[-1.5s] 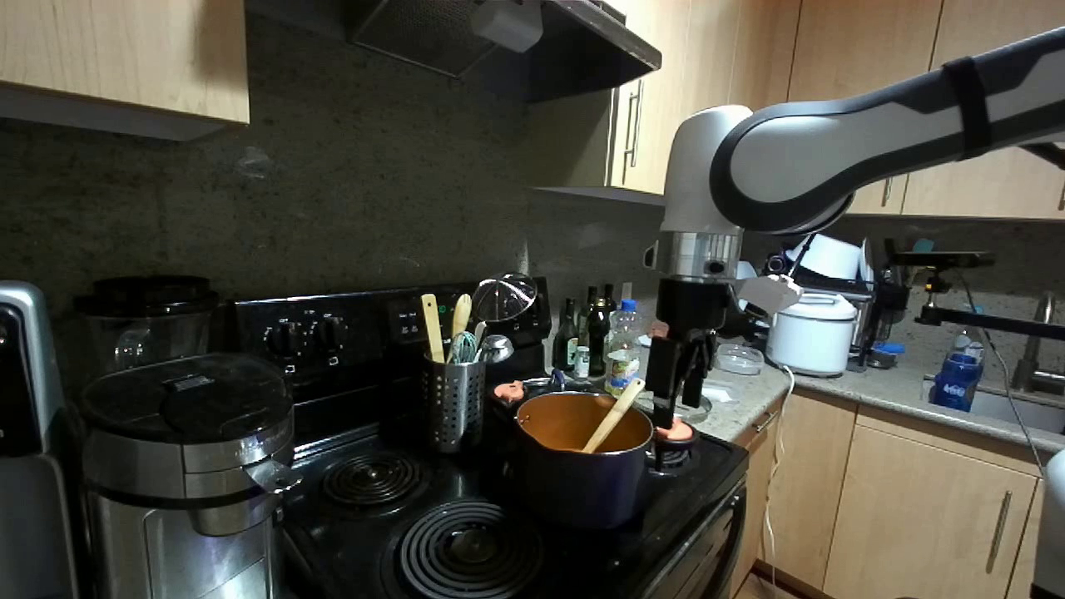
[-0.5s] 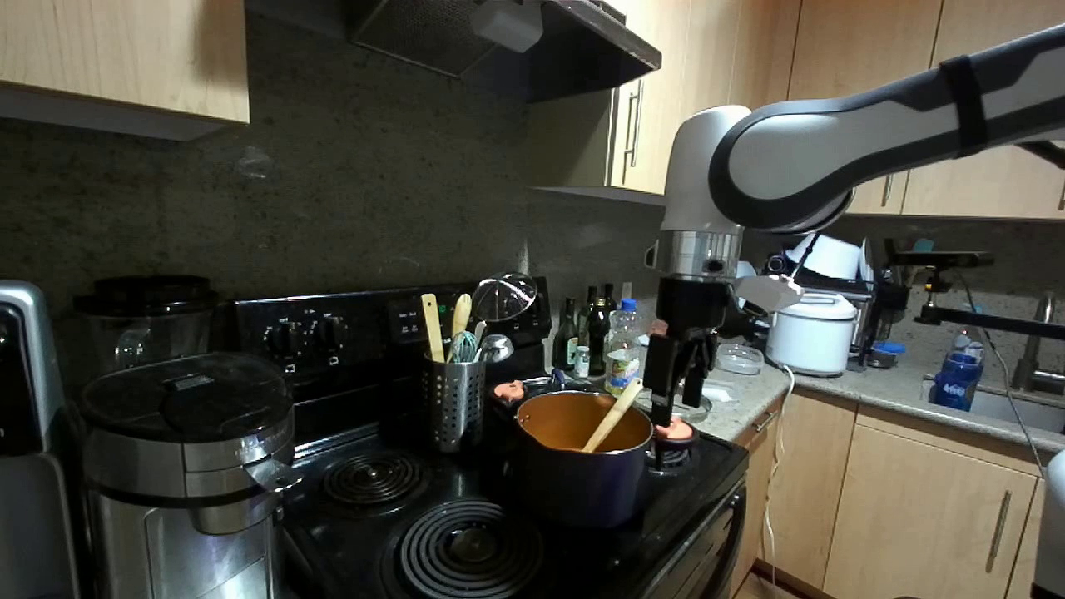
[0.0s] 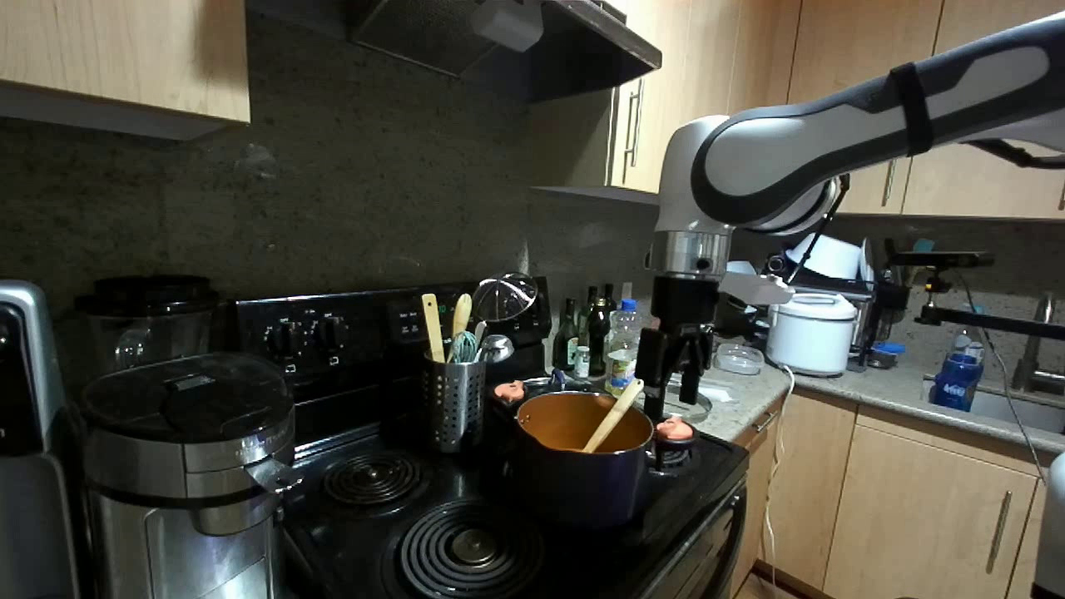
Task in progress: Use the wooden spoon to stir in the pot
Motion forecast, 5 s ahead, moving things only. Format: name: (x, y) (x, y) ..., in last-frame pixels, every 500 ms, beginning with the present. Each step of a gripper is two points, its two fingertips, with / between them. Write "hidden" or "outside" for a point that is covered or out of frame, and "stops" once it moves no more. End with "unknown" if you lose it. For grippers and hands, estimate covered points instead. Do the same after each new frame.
gripper: (684, 402)/(653, 414) (694, 397)/(659, 405) (699, 388)/(661, 391) (713, 373)/(671, 368) (711, 373)/(668, 367) (672, 372)/(627, 363) (663, 381)/(617, 375) (663, 382)/(622, 378) (649, 386)/(635, 385) (658, 385)/(628, 383) (665, 378)/(622, 375)

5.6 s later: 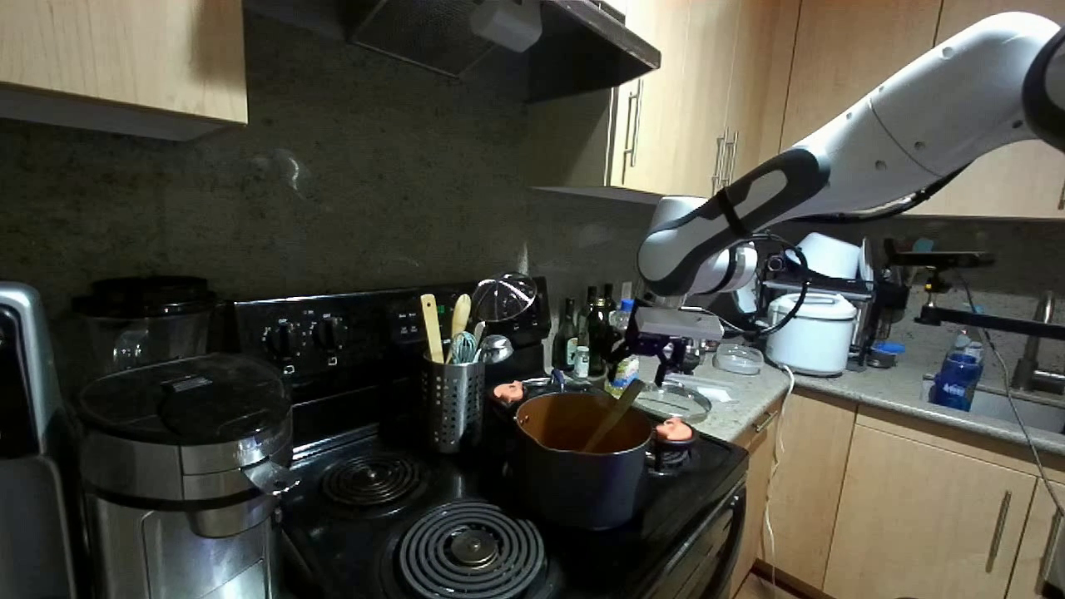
wooden spoon: (597, 436) (594, 436) (610, 433) (610, 419) (602, 404) (590, 390) (577, 376) (571, 371) (575, 371) (585, 374) (610, 377)
gripper: (656, 383)/(613, 379) (641, 398)/(612, 395) (626, 383)/(617, 382) (619, 359)/(614, 358) (612, 347)/(606, 346) (614, 315)/(609, 313) (604, 306)/(599, 304) (589, 309)/(584, 307) (602, 295)/(597, 293) (613, 303)/(608, 301) (634, 312)/(629, 310)

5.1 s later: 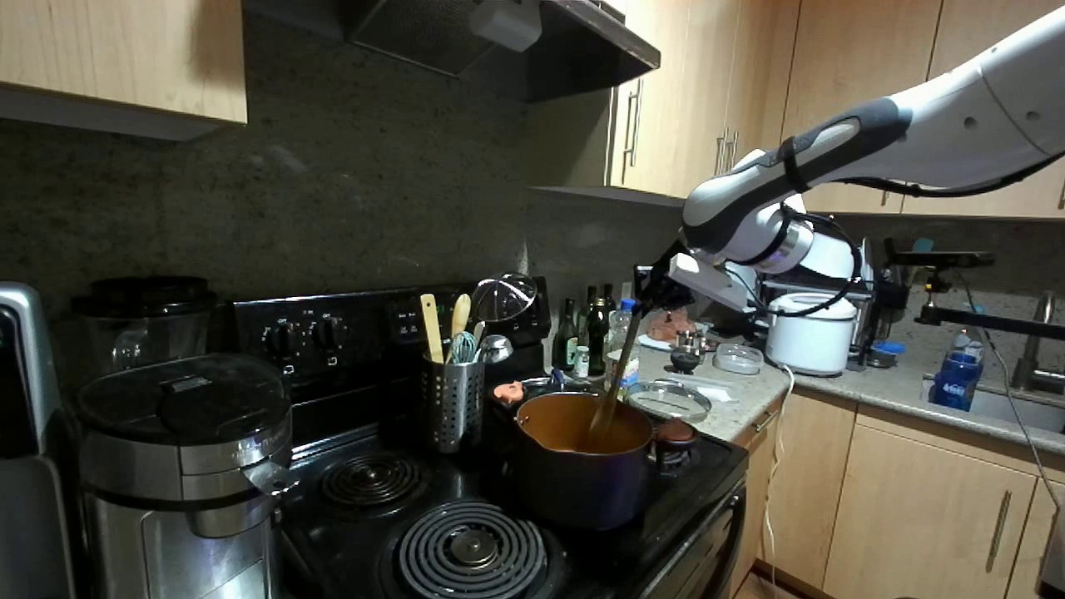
wooden spoon: (617, 378) (638, 389) (620, 384) (597, 379) (578, 377) (571, 374) (569, 371) (583, 376) (589, 379) (597, 379) (608, 379)
gripper: (641, 314)/(636, 312) (657, 318)/(652, 316) (642, 314)/(637, 312) (616, 306)/(611, 304) (602, 300)/(597, 298) (588, 306)/(583, 305) (586, 308)/(582, 307) (601, 311)/(596, 310) (608, 315)/(604, 314) (618, 315)/(613, 313) (637, 315)/(632, 314)

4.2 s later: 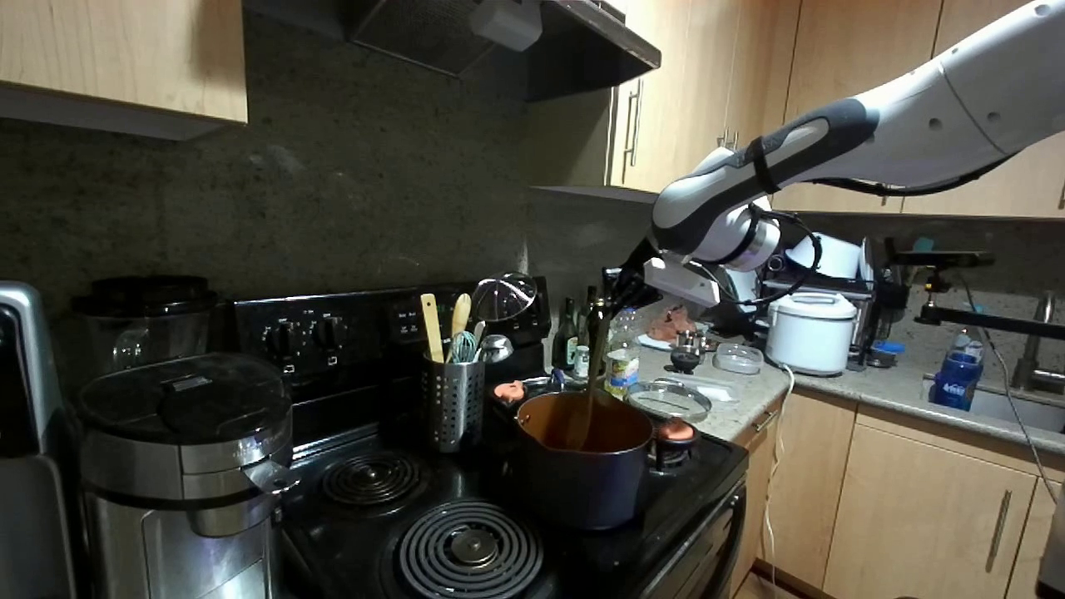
wooden spoon: (591, 379) (601, 379) (612, 379) (618, 379) (607, 378) (587, 377) (569, 376) (571, 372) (579, 375) (597, 385) (617, 395)
gripper: (610, 315)/(605, 314) (626, 315)/(621, 314) (641, 315)/(636, 314) (636, 309)/(631, 307) (625, 306)/(620, 305) (611, 304)/(606, 302) (590, 302)/(585, 300) (587, 304)/(582, 303) (598, 306)/(593, 304) (613, 316)/(608, 315) (633, 326)/(629, 326)

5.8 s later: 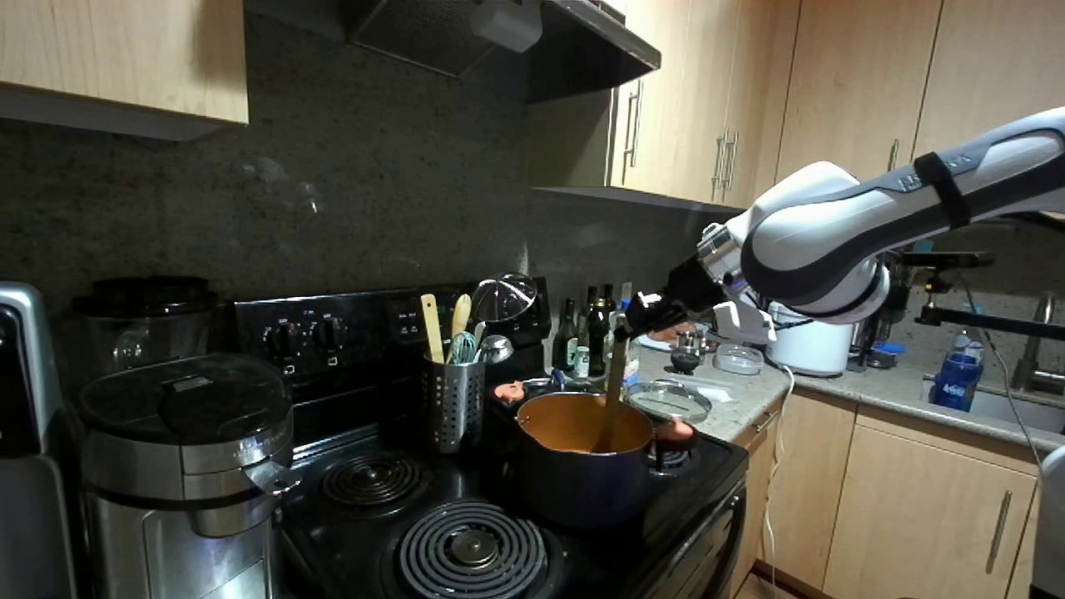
wooden spoon: (611, 406) (590, 401) (571, 394) (561, 381) (571, 376) (585, 387) (600, 398) (603, 405) (586, 403) (568, 400) (567, 387)
gripper: (623, 336)/(619, 336) (609, 336)/(604, 336) (586, 325)/(581, 324) (576, 311)/(572, 310) (593, 305)/(588, 304) (607, 320)/(602, 319) (623, 335)/(618, 335) (622, 333)/(617, 332) (603, 327)/(599, 326) (586, 332)/(582, 332) (581, 315)/(576, 315)

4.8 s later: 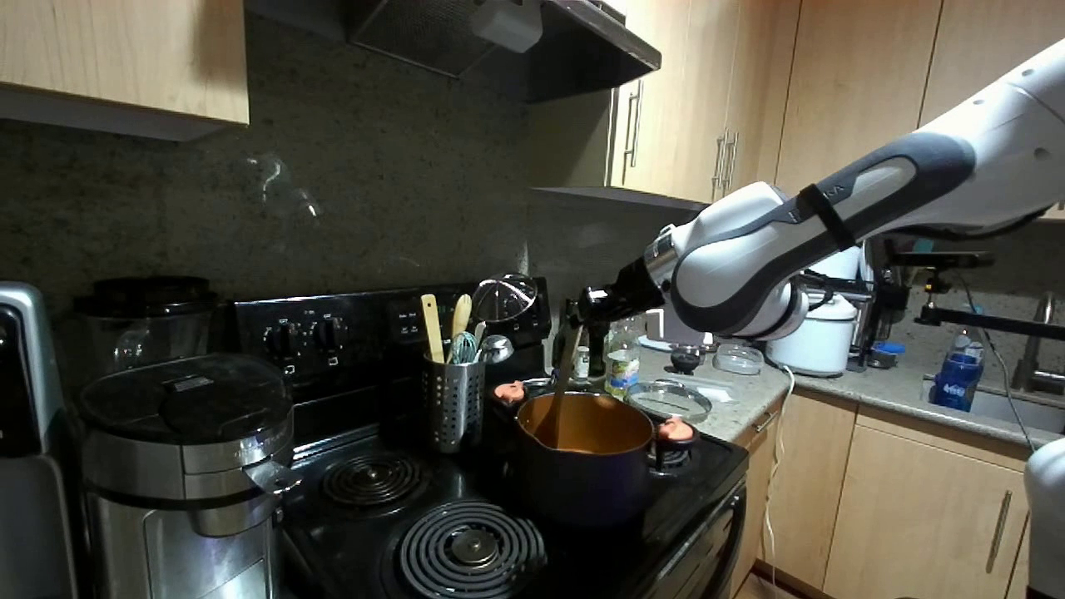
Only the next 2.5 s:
wooden spoon: (559, 389) (579, 383) (587, 374) (597, 379) (609, 431) (609, 431)
gripper: (579, 324)/(575, 323) (598, 315)/(593, 315) (614, 305)/(610, 304) (621, 305)/(613, 302) (633, 316)/(606, 307) (634, 316)/(606, 307)

